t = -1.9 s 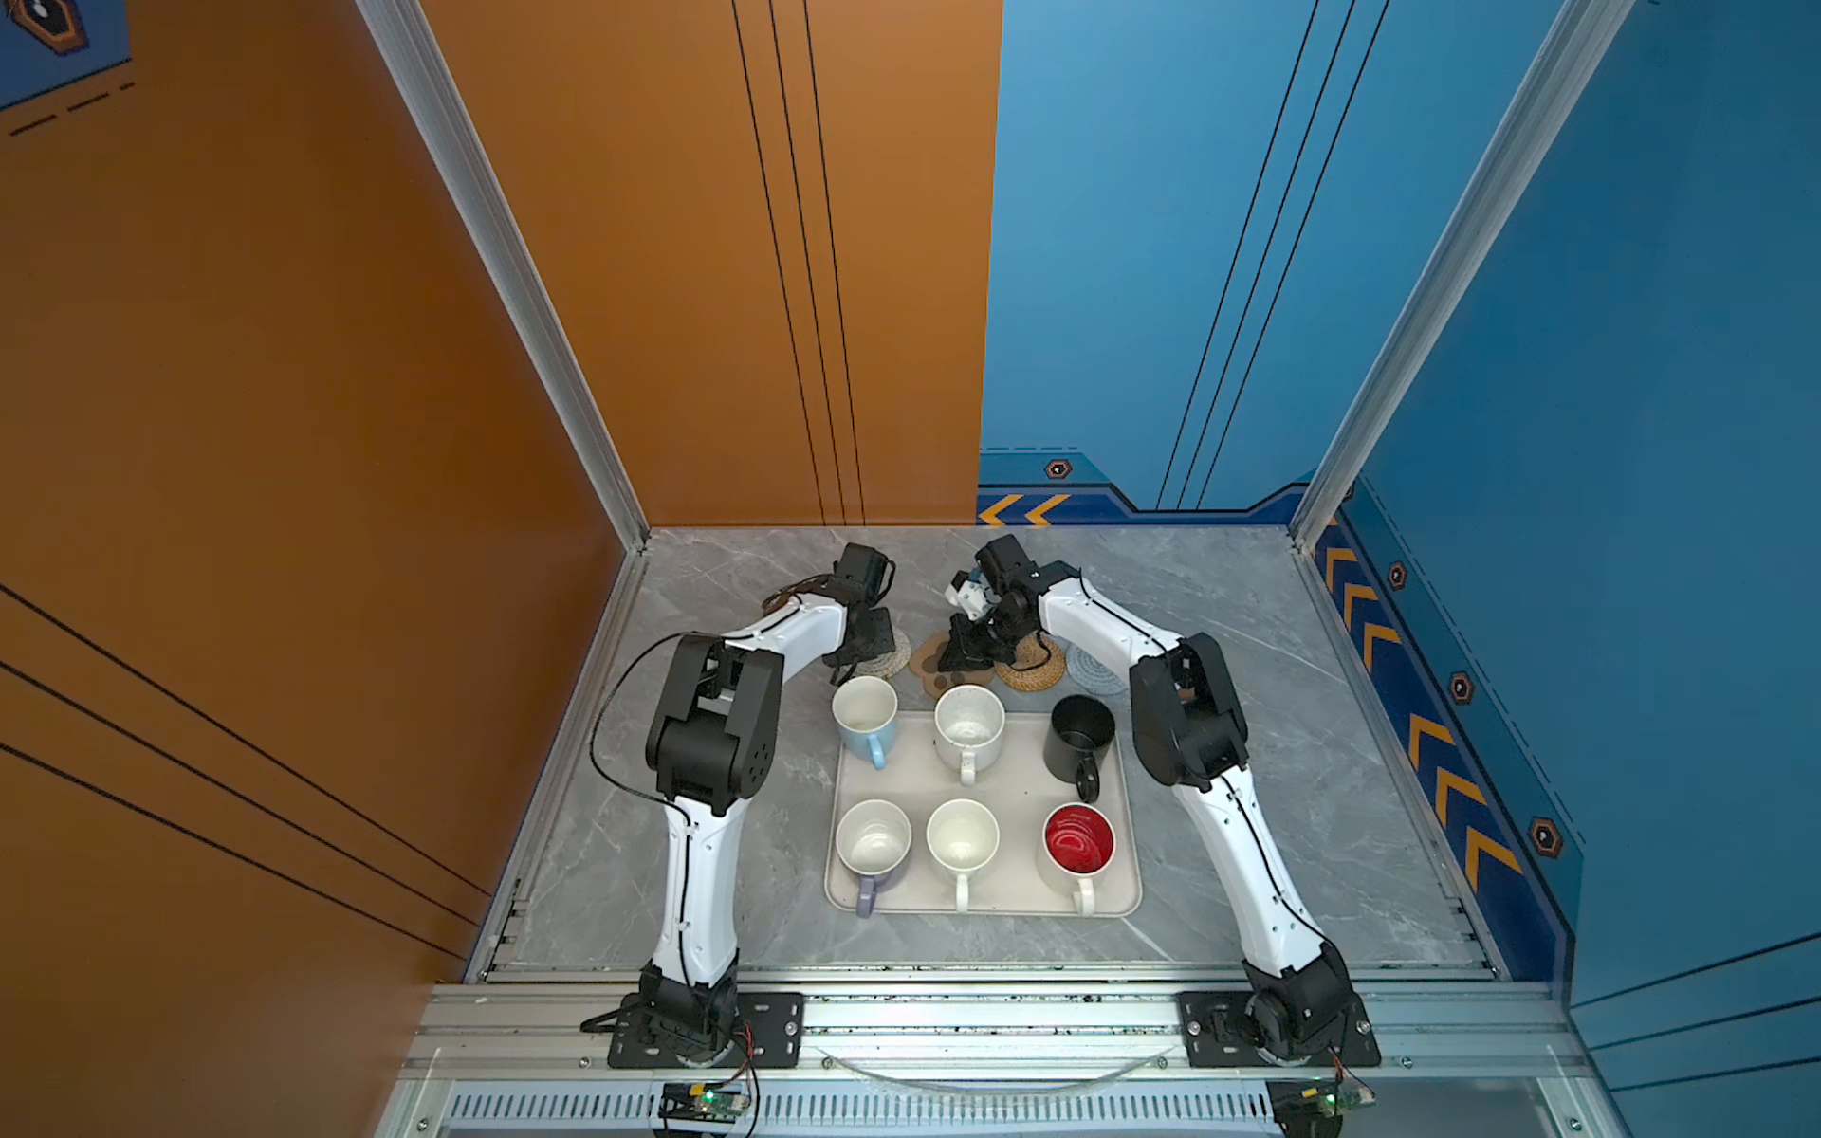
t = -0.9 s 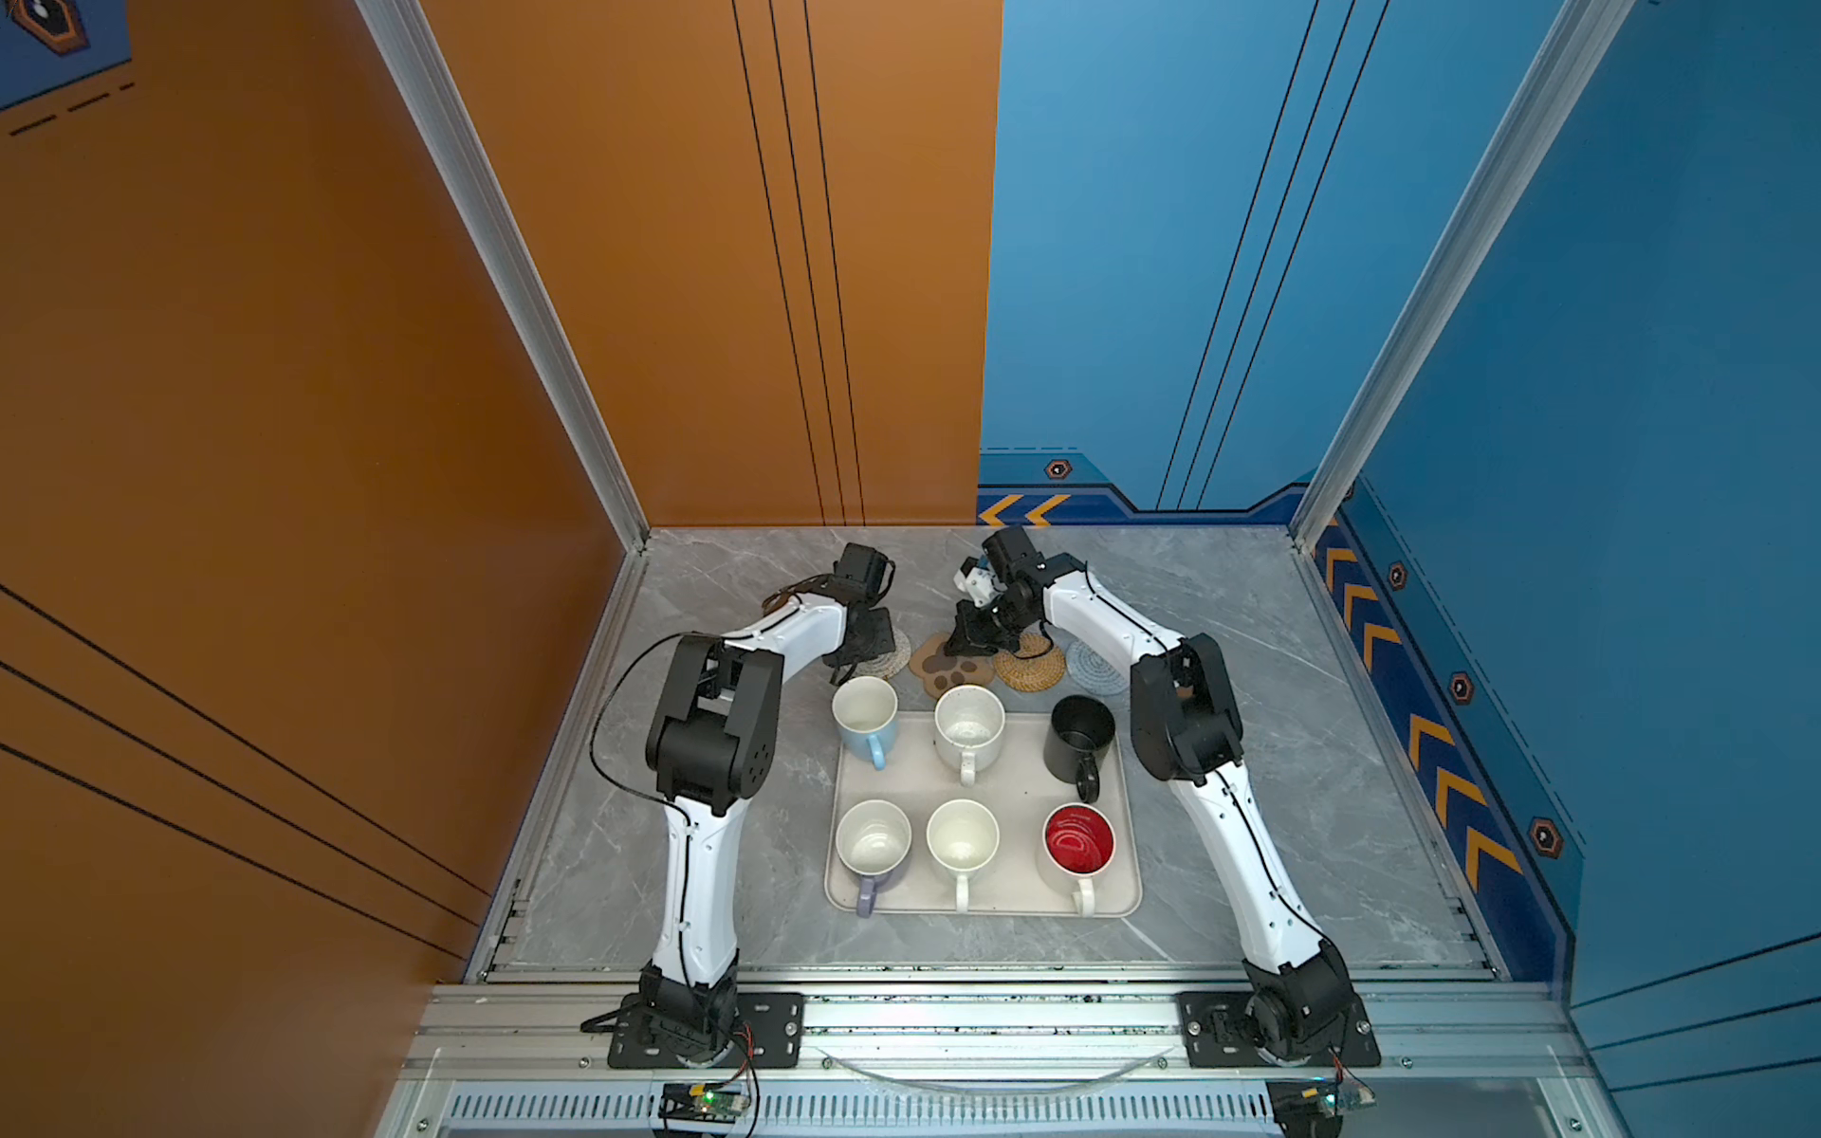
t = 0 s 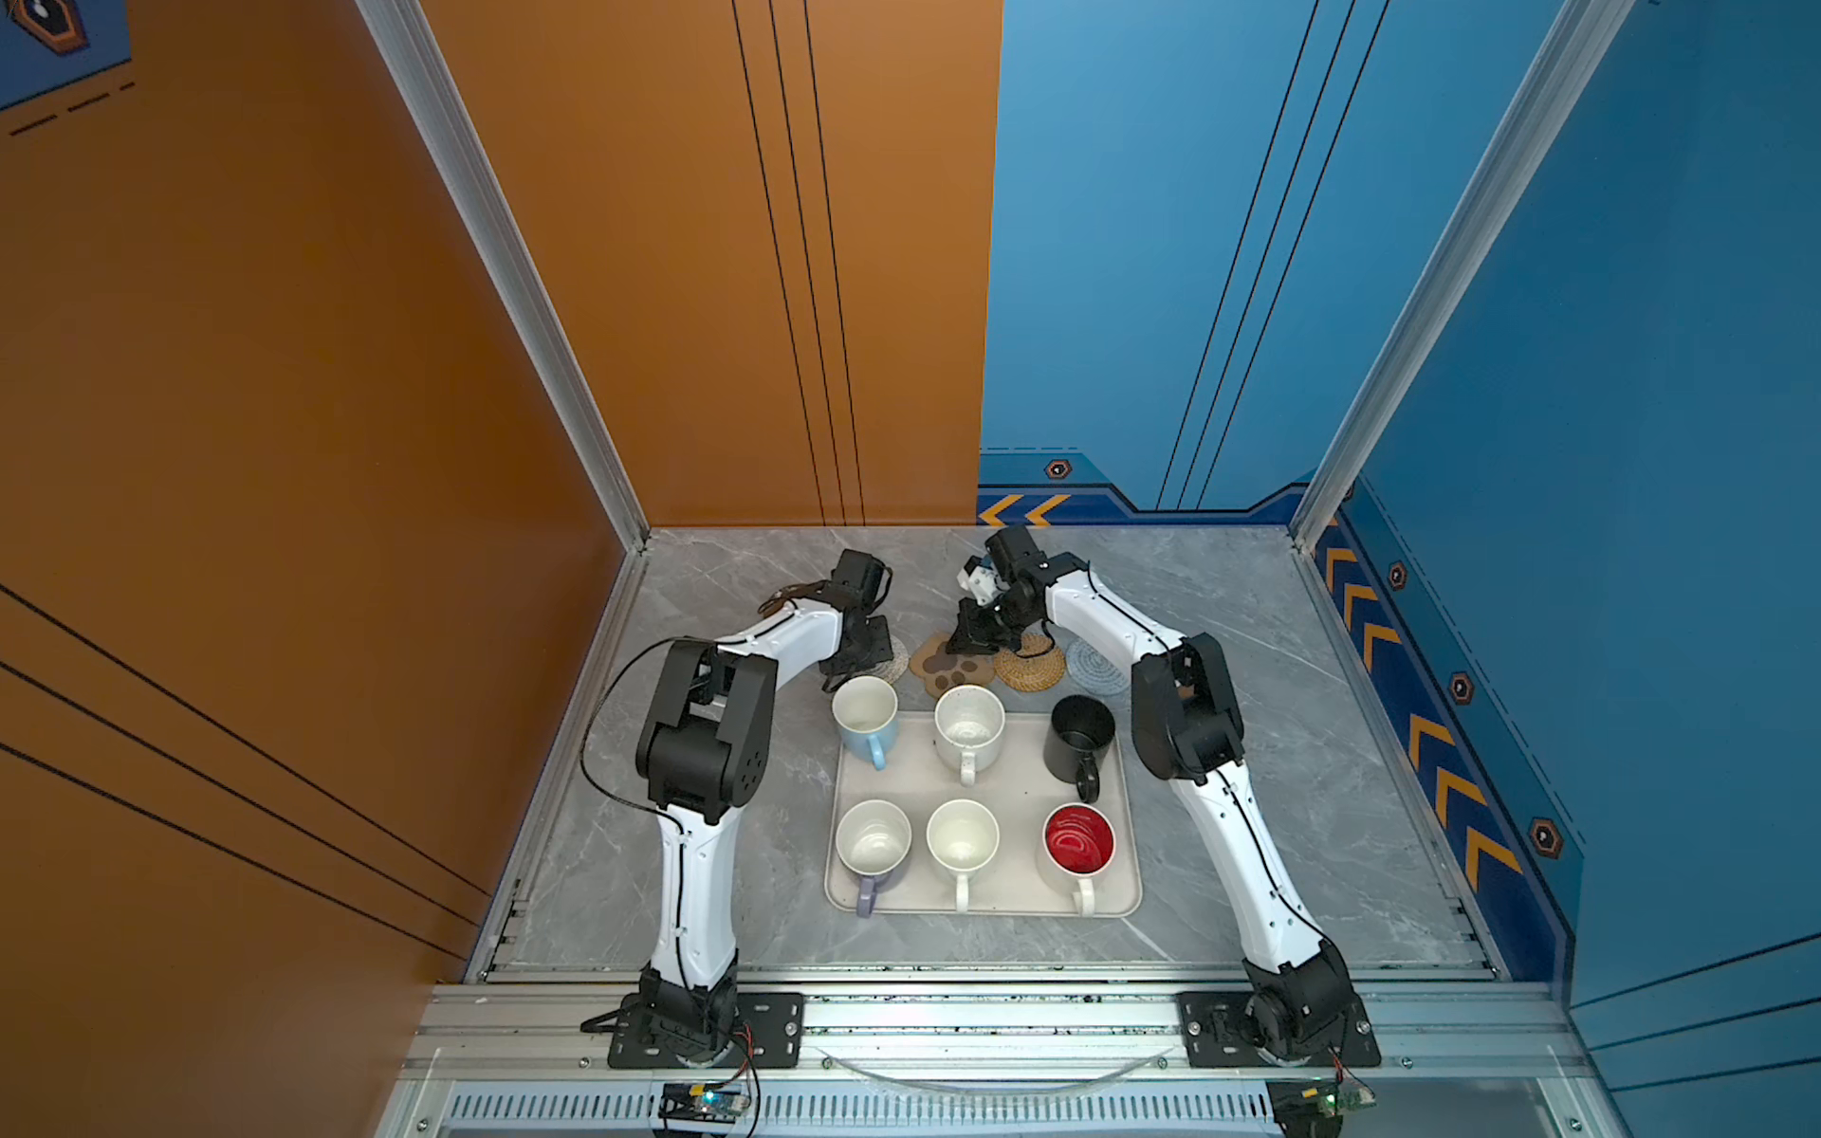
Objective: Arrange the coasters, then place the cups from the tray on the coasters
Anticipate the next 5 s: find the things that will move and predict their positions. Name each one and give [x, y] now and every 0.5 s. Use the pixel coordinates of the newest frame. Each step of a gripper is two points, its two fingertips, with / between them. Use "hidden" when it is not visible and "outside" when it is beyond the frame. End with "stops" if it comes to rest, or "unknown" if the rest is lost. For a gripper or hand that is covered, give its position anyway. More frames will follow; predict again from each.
glossy brown round coaster: [800, 612] [800, 612] [800, 612] [800, 612] [800, 612] [800, 612] [800, 613] [800, 615] [797, 632] [794, 649] [788, 660]
robot's left gripper: [866, 657]/[868, 657] [869, 646]/[871, 645] [863, 605]/[865, 604] [844, 545]/[845, 544] [834, 558]/[835, 558] [813, 562]/[814, 561] [797, 572]/[798, 571] [802, 577]/[803, 576] [801, 590]/[802, 590] [804, 610]/[805, 609] [810, 623]/[811, 622]
robot's right gripper: [951, 649]/[951, 649] [951, 648]/[951, 648] [949, 638]/[950, 638] [964, 616]/[965, 616] [988, 632]/[988, 633] [997, 645]/[998, 645] [1011, 656]/[1012, 656] [1011, 656]/[1012, 656] [1011, 660]/[1012, 660] [1020, 670]/[1020, 670] [1028, 677]/[1028, 677]

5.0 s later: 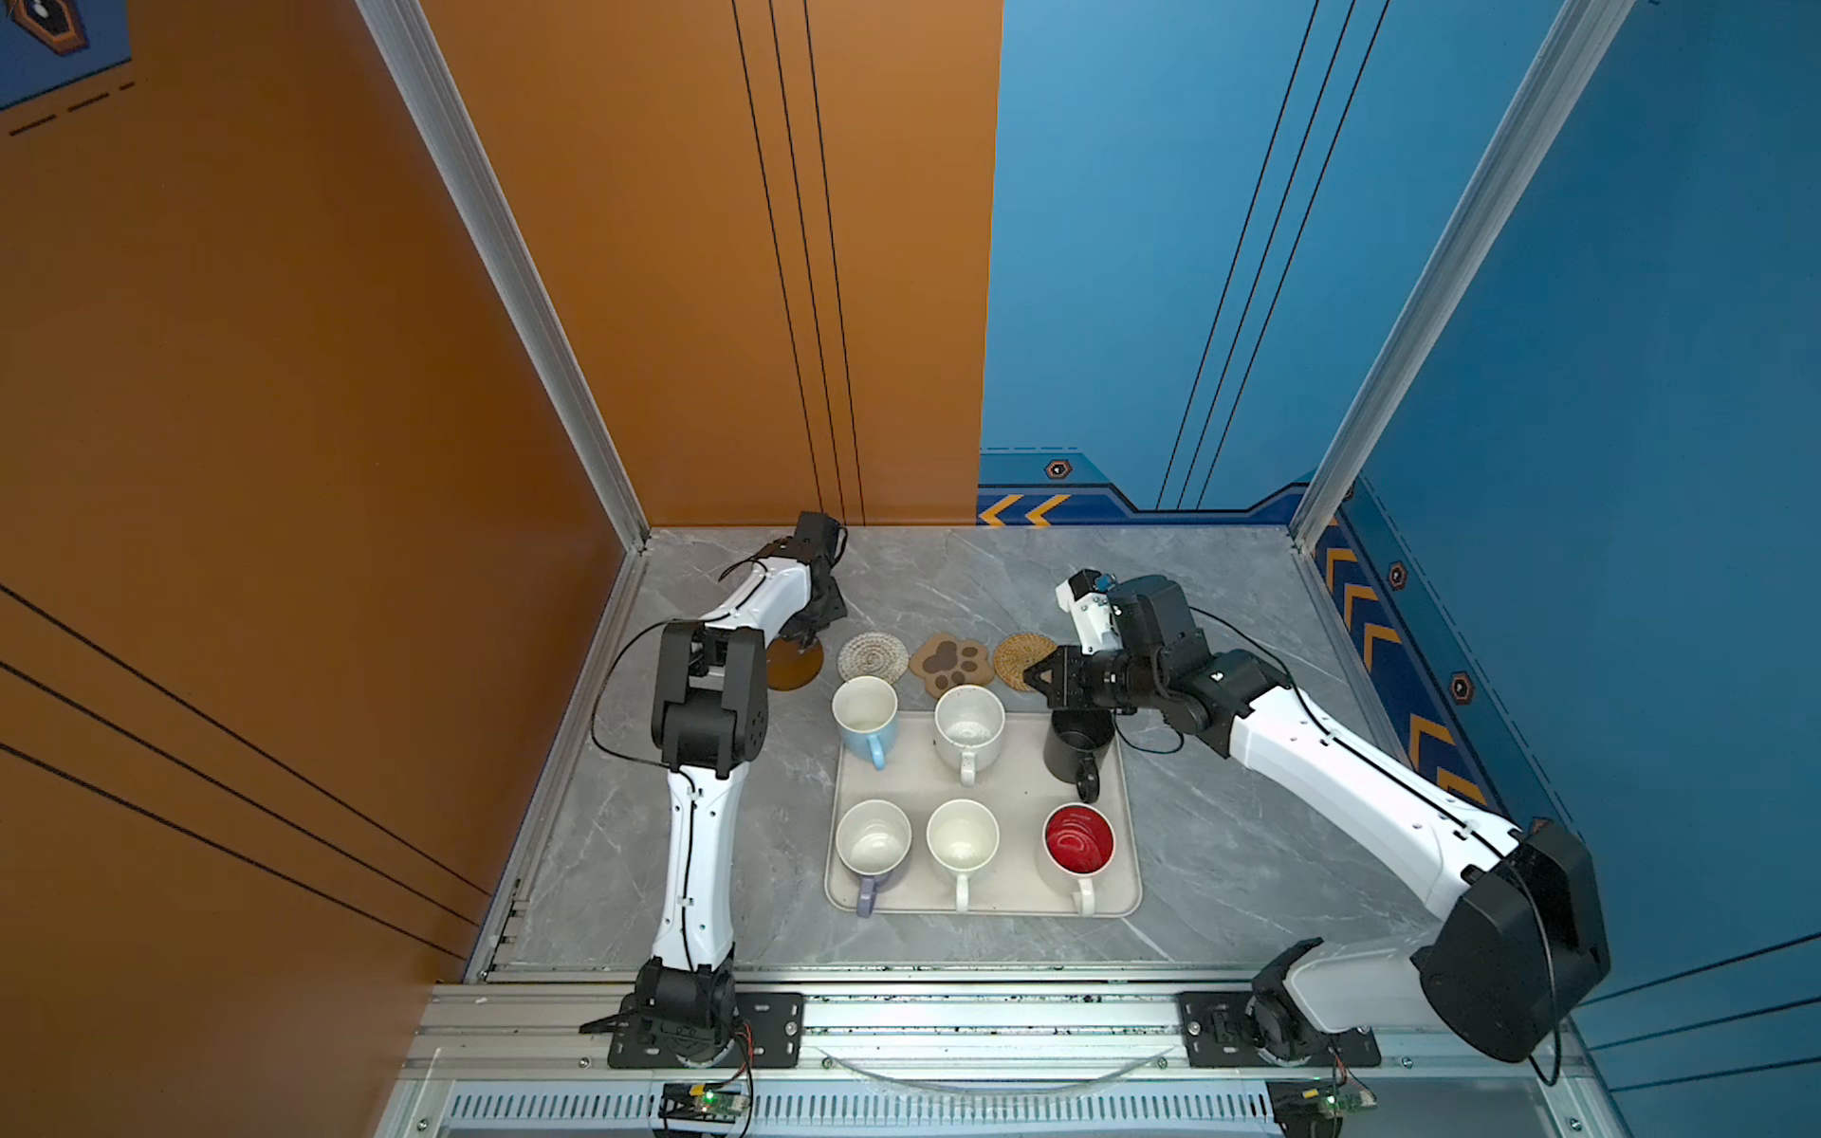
robot's left gripper: [810, 623]/[811, 622] [771, 599]/[772, 598] [731, 636]/[732, 635] [741, 637]/[743, 636] [749, 637]/[750, 636] [753, 642]/[754, 641] [759, 643]/[761, 642] [768, 650]/[770, 649] [770, 650]/[771, 649] [776, 611]/[778, 610] [857, 609]/[876, 605]
robot's right gripper: [1028, 677]/[1028, 677] [1034, 673]/[1035, 673] [1034, 673]/[1035, 673] [1031, 674]/[1032, 674] [1026, 664]/[1027, 664] [1025, 665]/[1026, 665] [1025, 665]/[1026, 665] [1025, 664]/[1026, 664] [1029, 666]/[1030, 666] [1037, 669]/[1044, 669] [1054, 686]/[1078, 686]

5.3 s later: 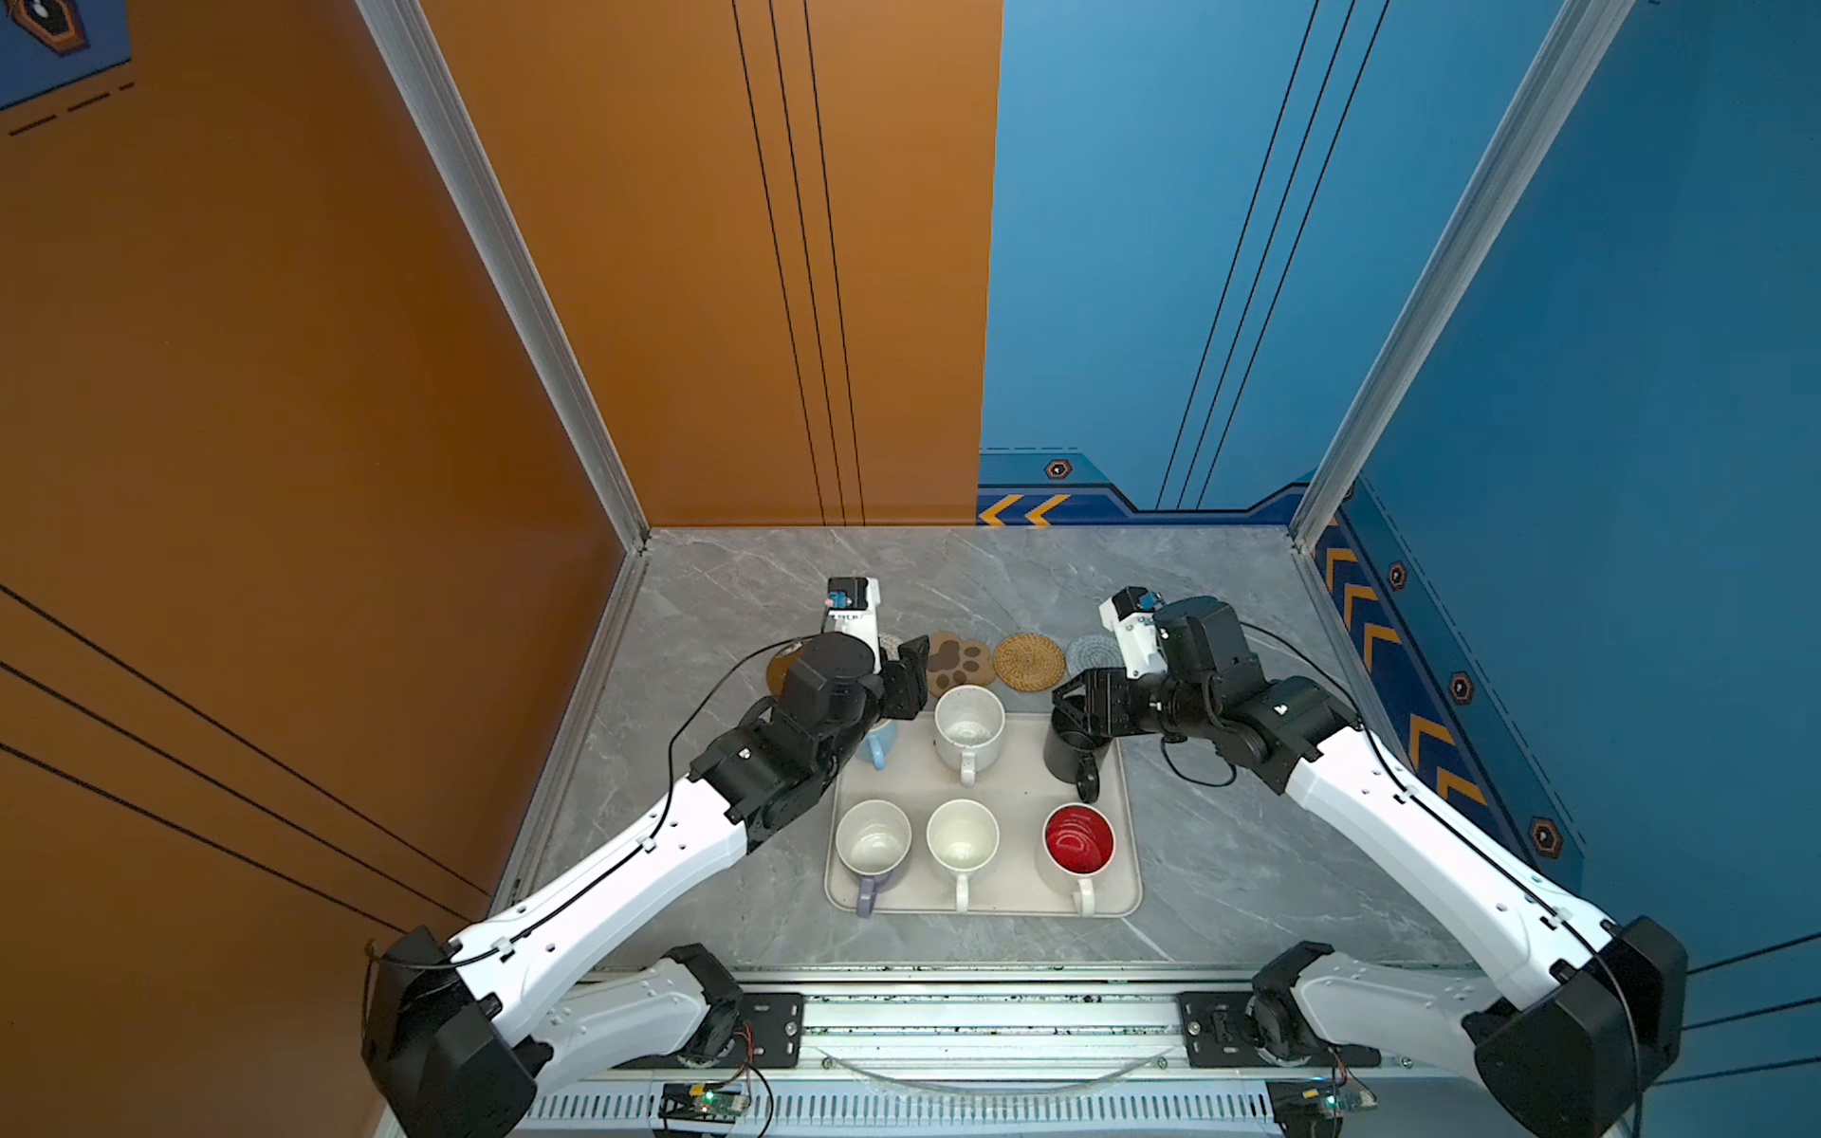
black mug: [1078, 740] [1078, 740] [1078, 740] [1078, 740] [1078, 740] [1078, 740] [1081, 737] [1086, 732] [1099, 708] [1141, 660] [1184, 643]
robot's left gripper: [881, 640]/[928, 642] [911, 687]/[979, 715] [916, 699]/[984, 732] [918, 695]/[986, 731] [917, 694]/[986, 729] [906, 687]/[977, 719] [897, 683]/[969, 712] stops
robot's right gripper: [1058, 697]/[1092, 695] [1079, 736]/[1121, 733] [1093, 764]/[1142, 762] [1085, 779]/[1128, 779] [1082, 784]/[1113, 784] [1078, 775]/[1103, 775] [1083, 774]/[1092, 774] [1090, 771]/[1097, 771] [1093, 746]/[1100, 746] [1143, 698]/[1150, 698] [1179, 677]/[1186, 679]

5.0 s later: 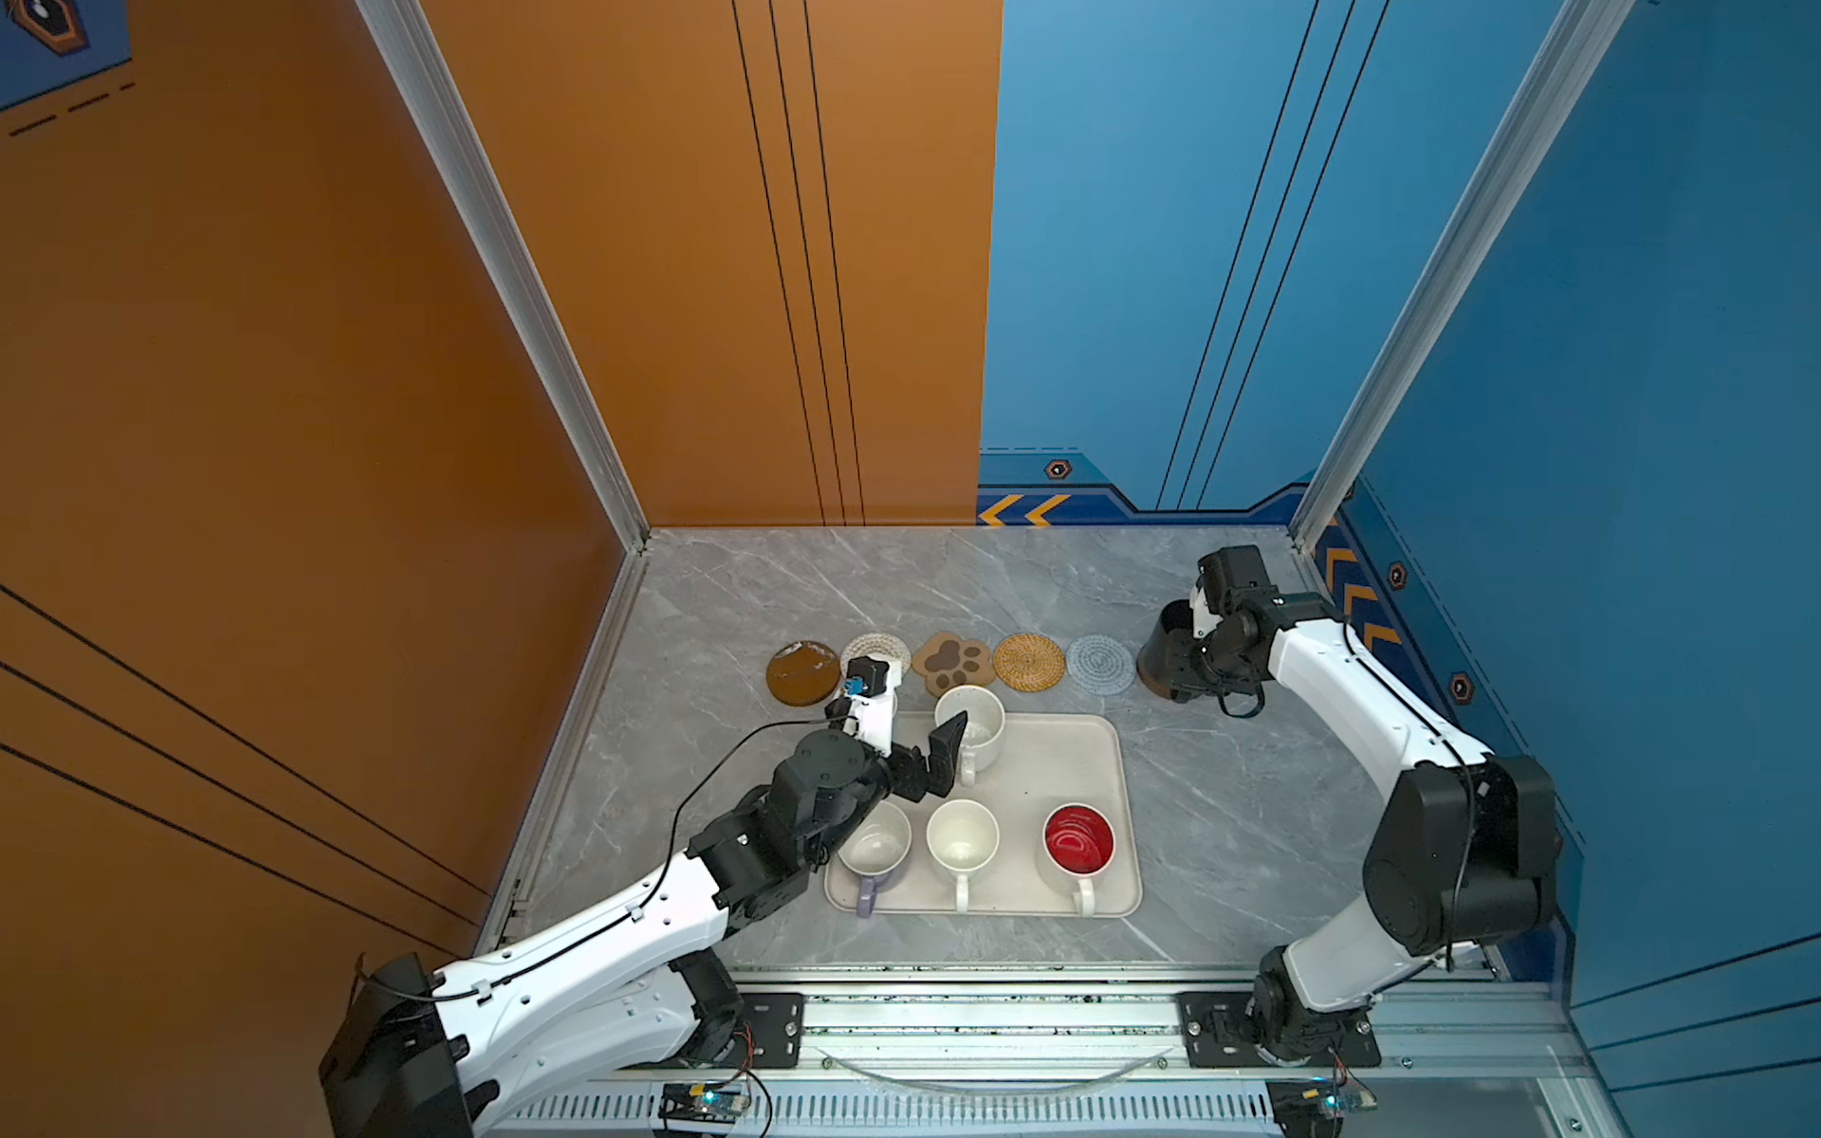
robot's left gripper: [893, 692]/[964, 716] [900, 689]/[971, 712] [898, 688]/[970, 710] [895, 687]/[967, 708] [895, 687]/[967, 708] [892, 685]/[965, 706] [834, 686]/[914, 689] [812, 758]/[883, 749] [842, 763]/[897, 753] [849, 753]/[894, 742] [860, 752]/[891, 744]
robot's right gripper: [1179, 677]/[1186, 679] [1186, 673]/[1193, 674] [1183, 677]/[1190, 678] [1186, 677]/[1192, 678] [1185, 677]/[1193, 678] [1172, 667]/[1203, 672] [1177, 652]/[1216, 659] [1144, 612]/[1185, 619] [1125, 629]/[1160, 637] stops

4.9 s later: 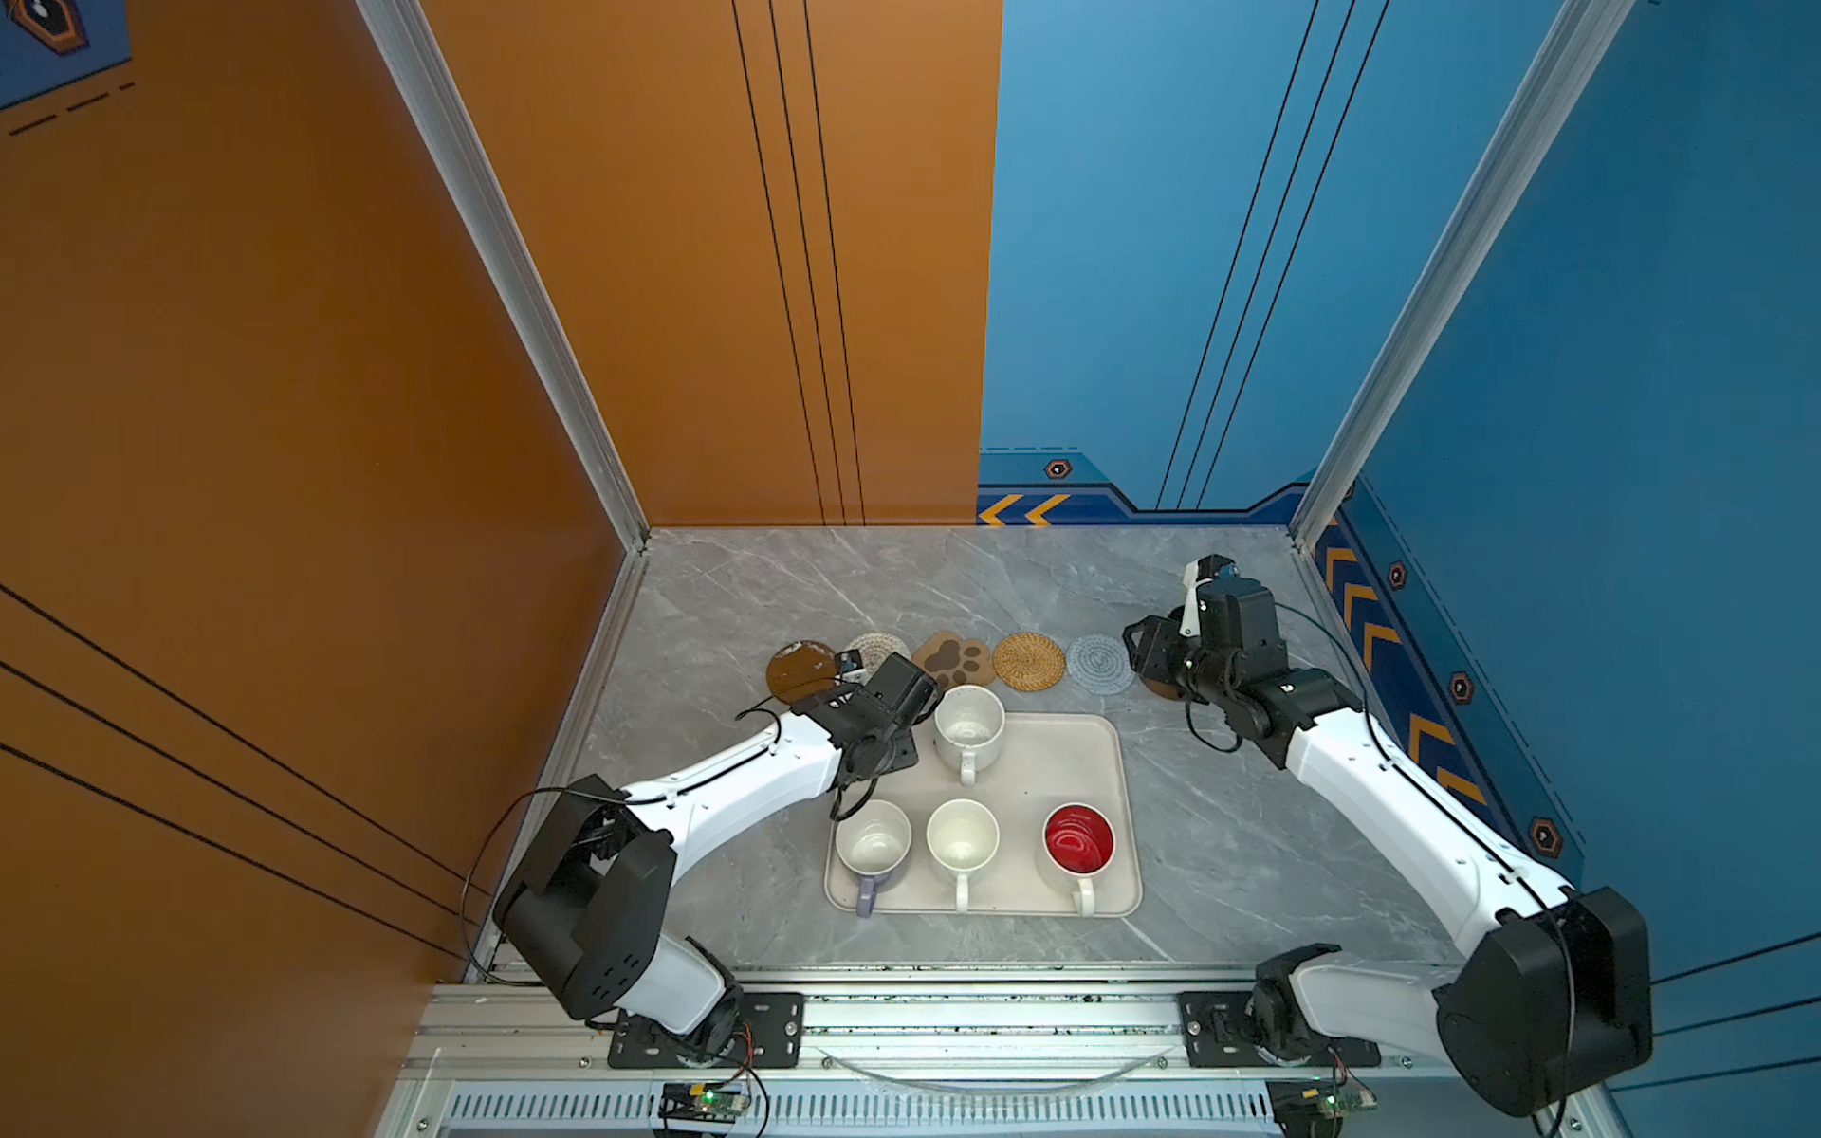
robot's left gripper: [859, 753]/[894, 743] [867, 752]/[882, 747] [867, 750]/[876, 747] [868, 750]/[878, 748] [856, 735]/[866, 733] [812, 692]/[822, 689] [807, 674]/[816, 672] stops

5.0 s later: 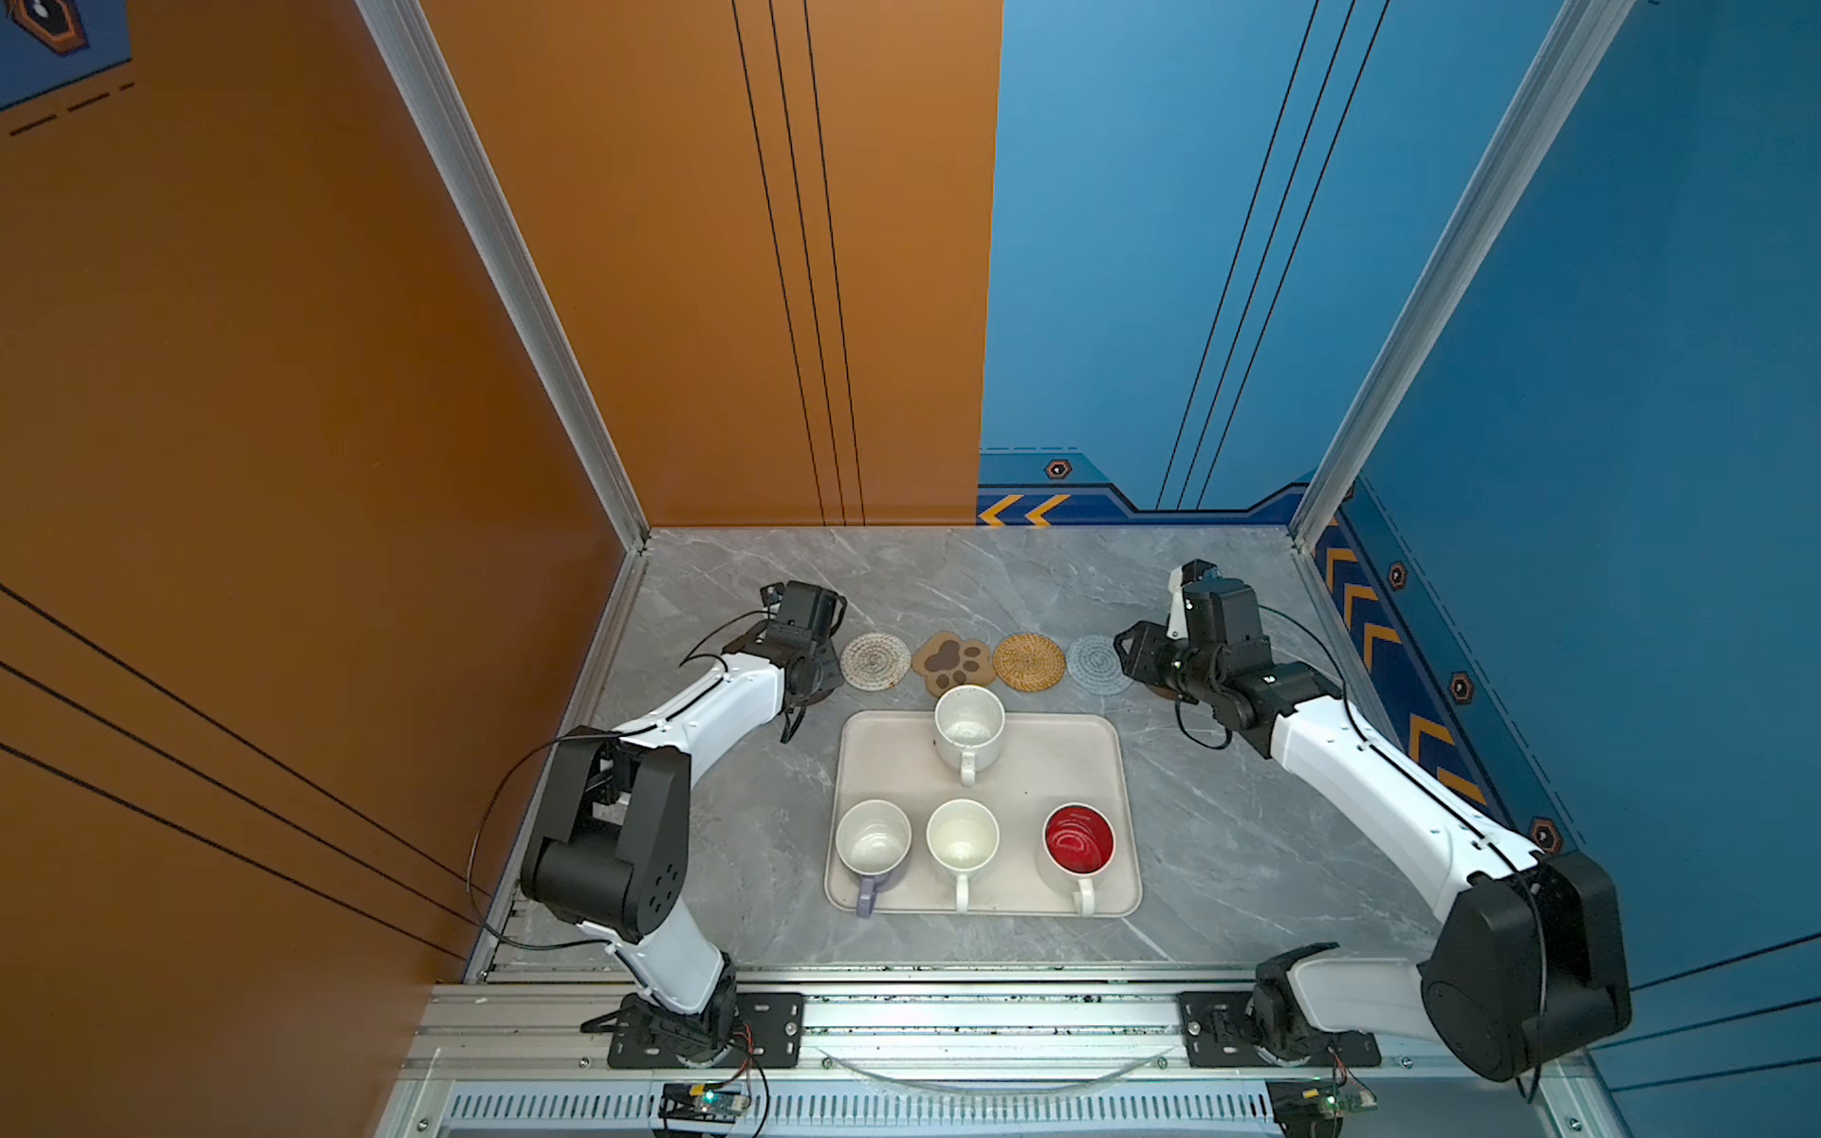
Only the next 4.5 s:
robot's left gripper: [799, 673]/[808, 670] [800, 674]/[809, 671] [797, 674]/[815, 669] [795, 670]/[820, 663] [798, 654]/[826, 646] [825, 701]/[858, 700] [841, 797]/[876, 803] [842, 871]/[874, 878] [838, 894]/[872, 900] [848, 898]/[881, 902]
robot's right gripper: [1120, 642]/[1148, 650] [1119, 642]/[1148, 650] [1119, 642]/[1148, 650] [1119, 642]/[1148, 650] [1118, 642]/[1147, 650] [1100, 648]/[1129, 654] [1077, 643]/[1106, 648] [1069, 643]/[1098, 647] stops

